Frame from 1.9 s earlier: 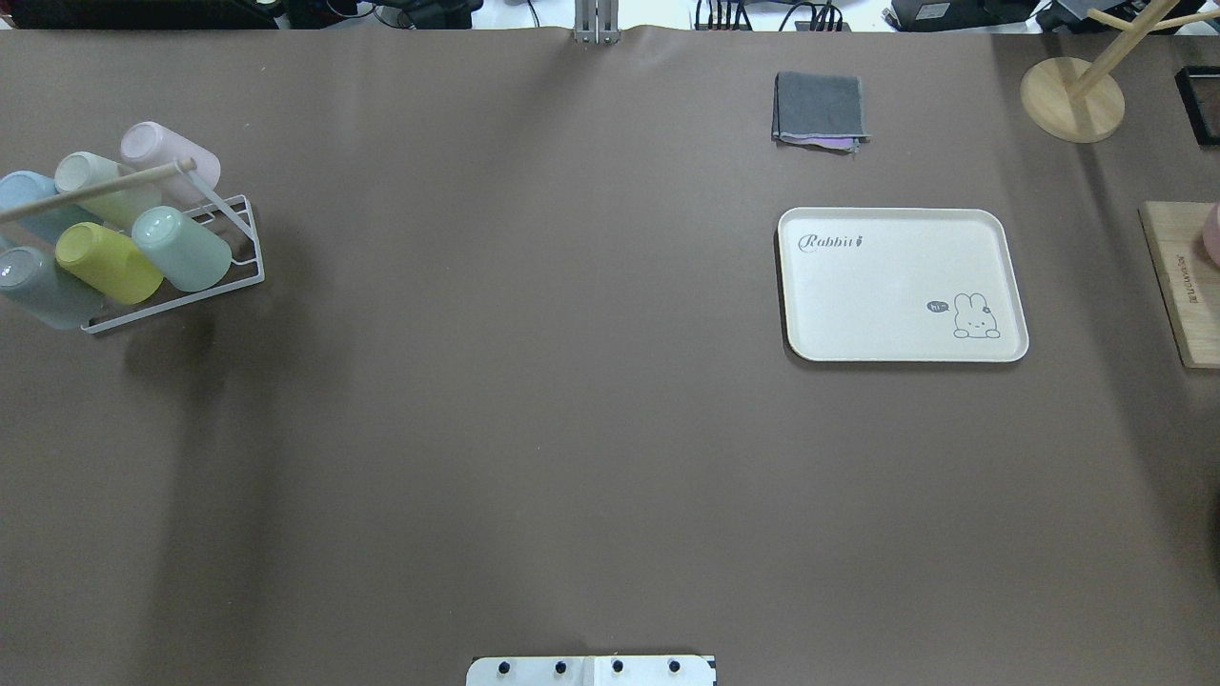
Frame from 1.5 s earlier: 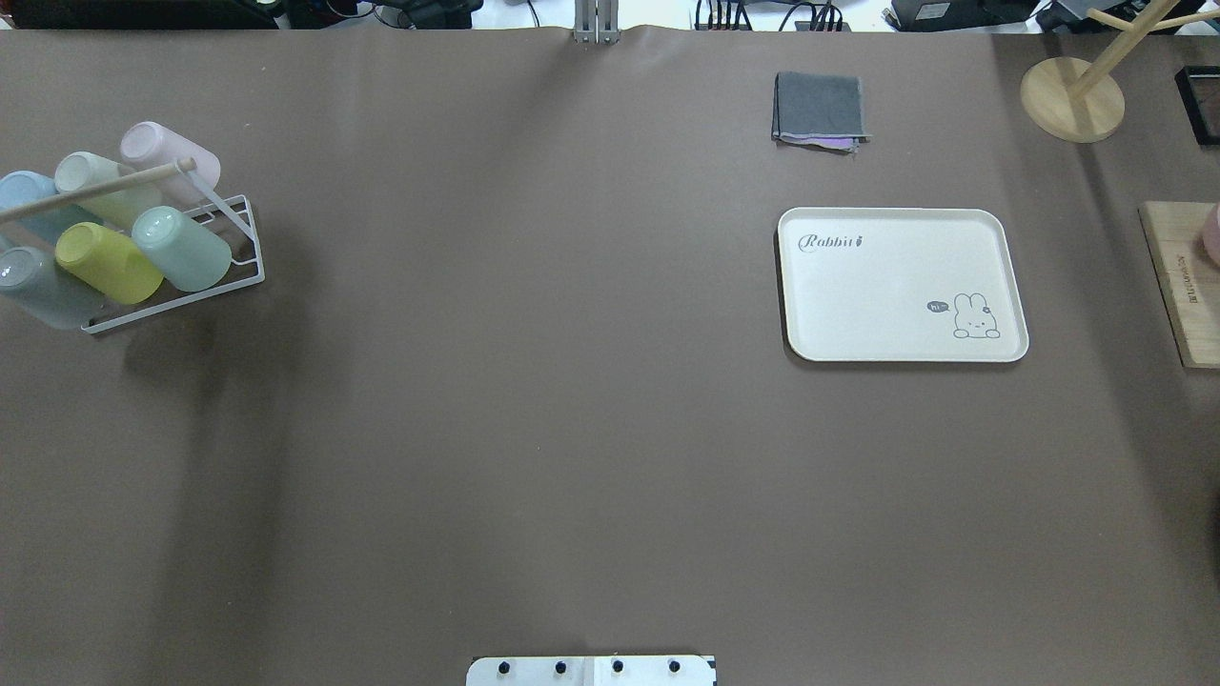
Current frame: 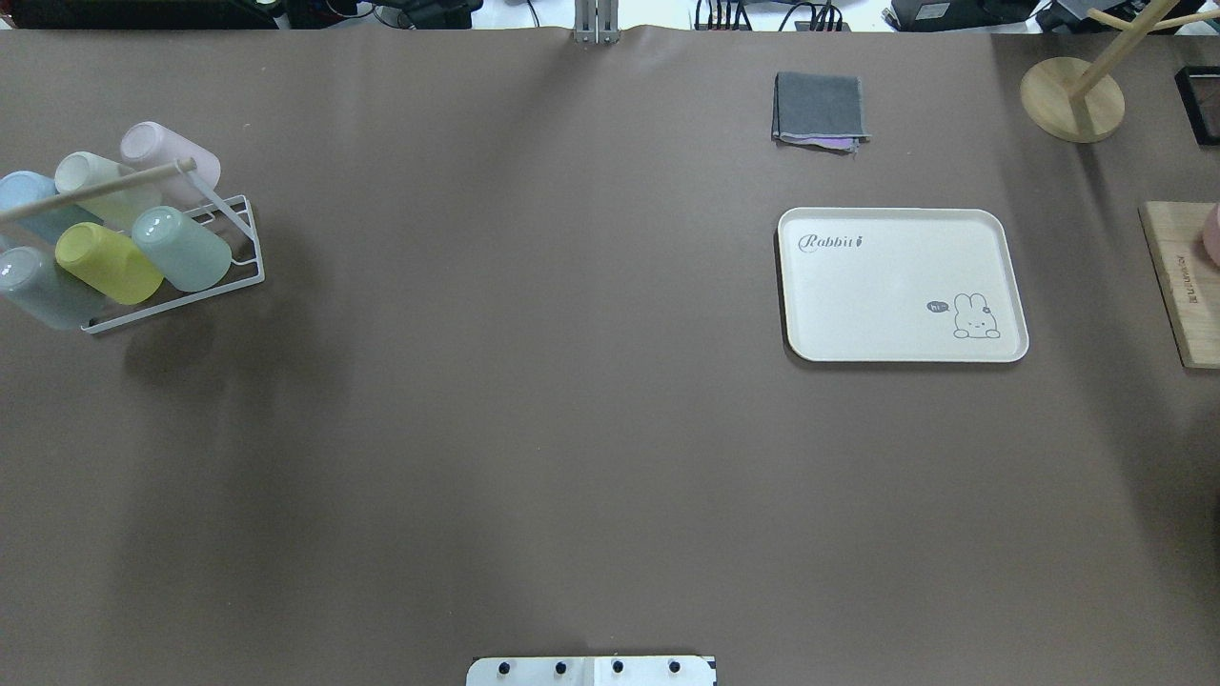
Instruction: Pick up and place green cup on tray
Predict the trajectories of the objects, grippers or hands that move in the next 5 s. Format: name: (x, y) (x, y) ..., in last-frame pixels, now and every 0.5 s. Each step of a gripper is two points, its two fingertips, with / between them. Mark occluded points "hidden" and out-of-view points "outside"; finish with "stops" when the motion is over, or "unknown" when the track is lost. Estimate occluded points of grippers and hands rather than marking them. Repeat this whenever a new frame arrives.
white rabbit tray: (902, 286) (902, 286) (902, 286) (902, 286) (902, 286) (902, 286) (902, 286) (902, 286) (906, 292) (913, 268) (912, 232)
robot's left gripper: outside outside/(3, 308) (48, 178)/(62, 269) (156, 147)/(130, 229) (198, 156)/(153, 226) (200, 169)/(153, 233) (226, 185)/(174, 242) (219, 194)/(165, 249) (203, 201)/(149, 255) (215, 204)/(162, 260) (213, 218)/(160, 277)
robot's right gripper: outside (1165, 245)/outside (1064, 266)/(1130, 256) (1015, 265)/(1077, 257) (1001, 270)/(1063, 263) (987, 270)/(1047, 264) (989, 273)/(1031, 269) (1000, 279)/(1030, 277) (1014, 280)/(1018, 280) (1028, 245)/(1032, 245) (1027, 206)/(1031, 207)

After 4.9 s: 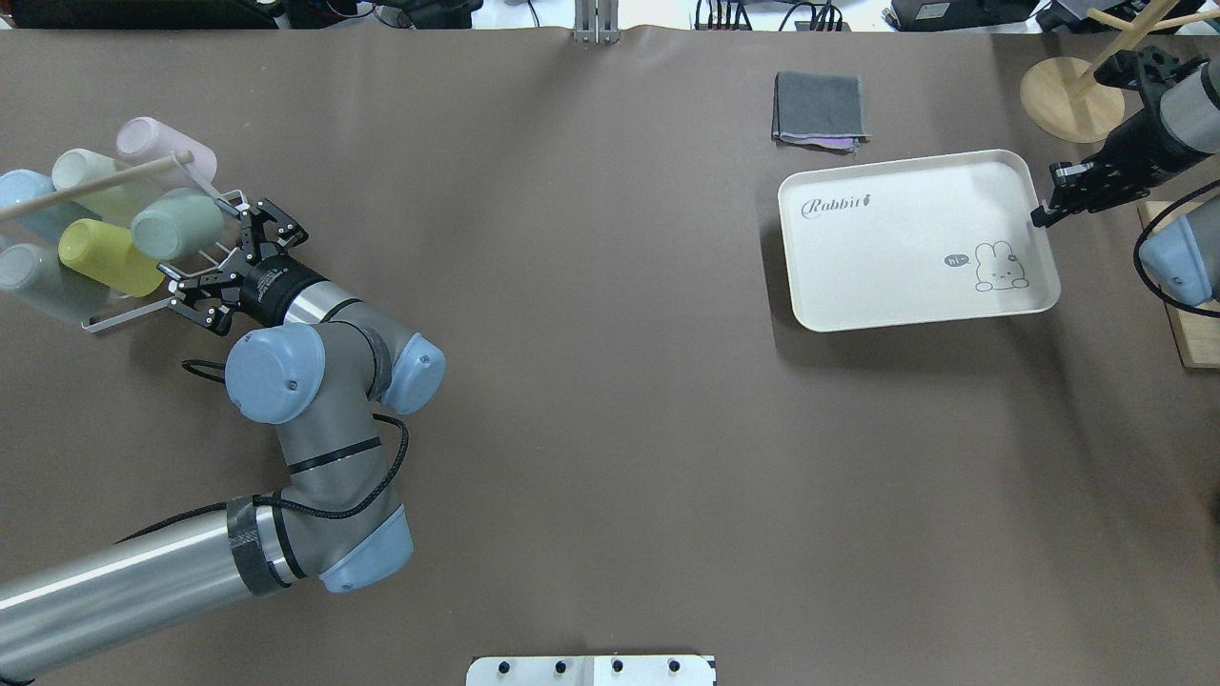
white rabbit tray: (919, 240) (824, 213) (701, 235) (613, 272) (593, 289) (589, 300) (589, 309) stops
robot's left gripper: (217, 215)/(163, 274) (182, 249)/(129, 308) (199, 239)/(142, 290) (194, 235)/(138, 283) (186, 232)/(134, 279) (198, 220)/(146, 267) (206, 211)/(153, 256) (185, 204)/(137, 251) (181, 208)/(135, 254) stops
robot's right gripper: (1031, 210)/(1034, 210) (920, 195)/(923, 196) (786, 242)/(789, 243) (730, 275)/(734, 275) (715, 289)/(718, 289) (712, 298)/(716, 299) (711, 309)/(715, 309) (705, 307)/(722, 311) (719, 250)/(776, 267) (791, 174)/(850, 199) (837, 123)/(895, 155)

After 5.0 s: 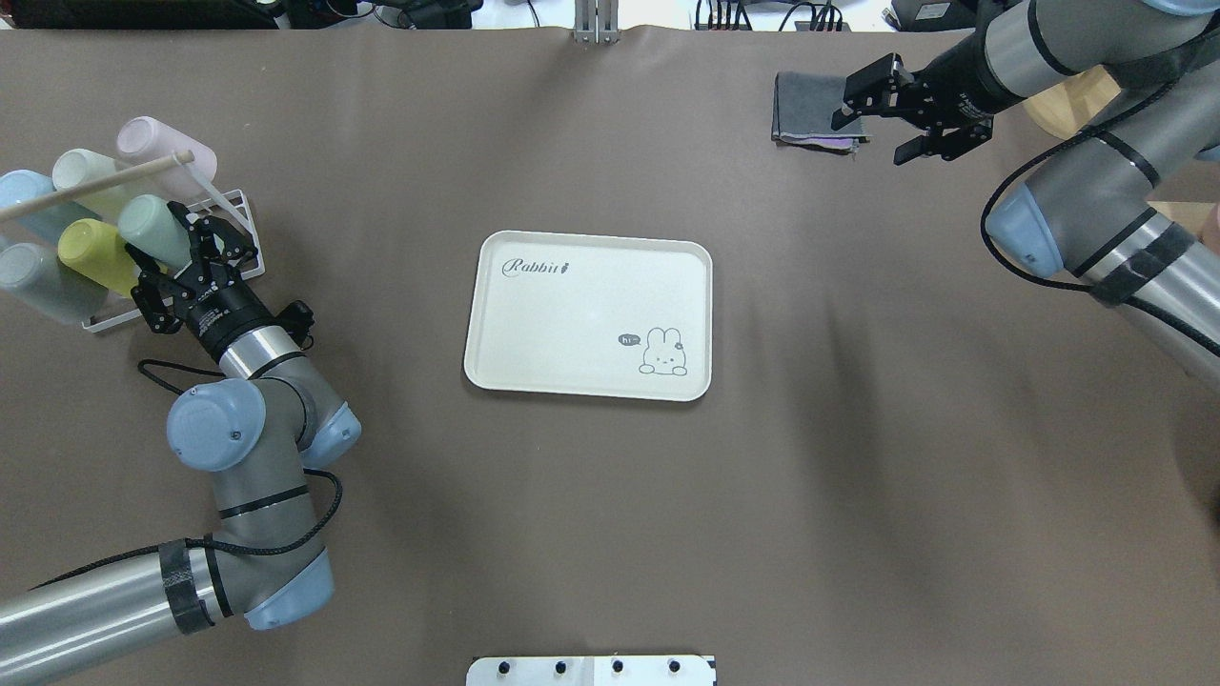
green cup: (162, 231) (125, 220) (105, 219) (218, 247) (331, 275) (429, 288) (497, 270) (564, 254) (576, 262) (589, 267) (597, 280)
robot's left gripper: (175, 209)/(136, 245) (147, 194)/(105, 234) (80, 184)/(36, 232) (112, 278)/(124, 334) (283, 312)/(332, 349) (454, 301)/(507, 324) (538, 281)/(590, 296) (542, 274)/(593, 279) (554, 282)/(603, 283) (570, 287)/(618, 287) (575, 300)/(623, 301)
robot's right gripper: (835, 126)/(892, 157) (888, 90)/(949, 123) (979, 122)/(1048, 143) (1163, 161)/outside outside outside outside outside outside outside outside

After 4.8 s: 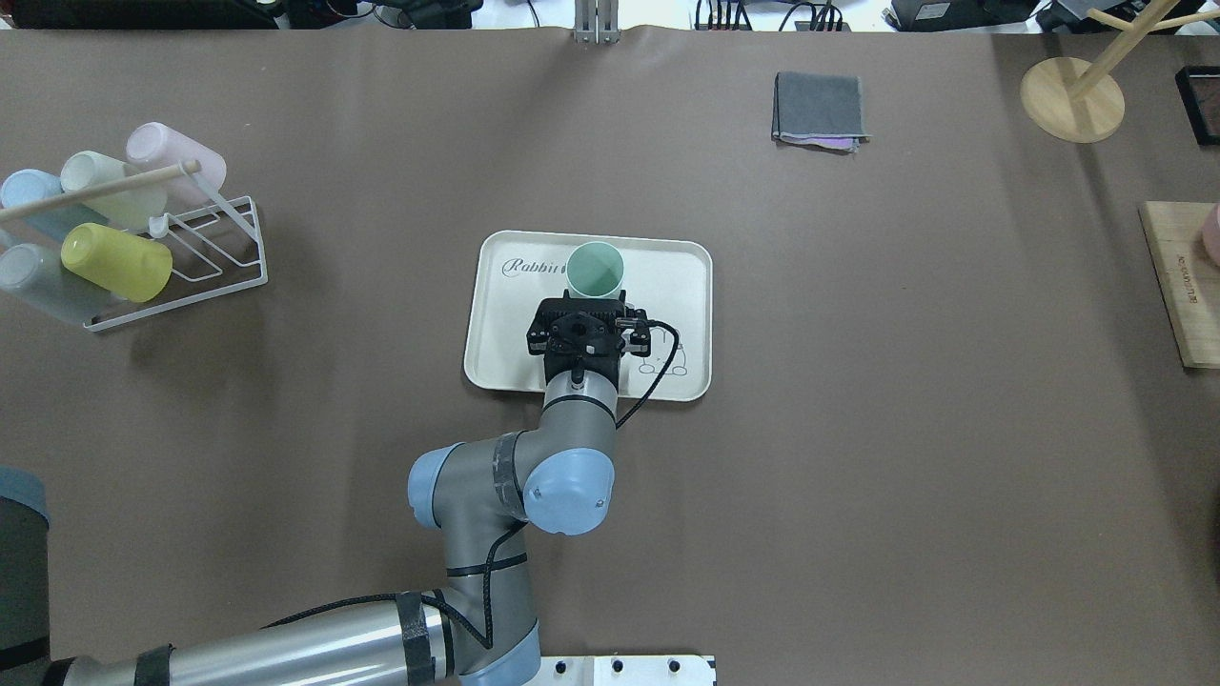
green cup: (595, 276) (598, 287) (597, 301) stops
robot's left gripper: (574, 298)/(622, 299) (578, 305)/(626, 306) (569, 313)/(637, 315) (558, 338)/(628, 342) (515, 334)/(591, 347) (475, 291)/(553, 323) (397, 219)/(474, 249) (259, 157)/(337, 189) (19, 128)/(99, 167) outside outside

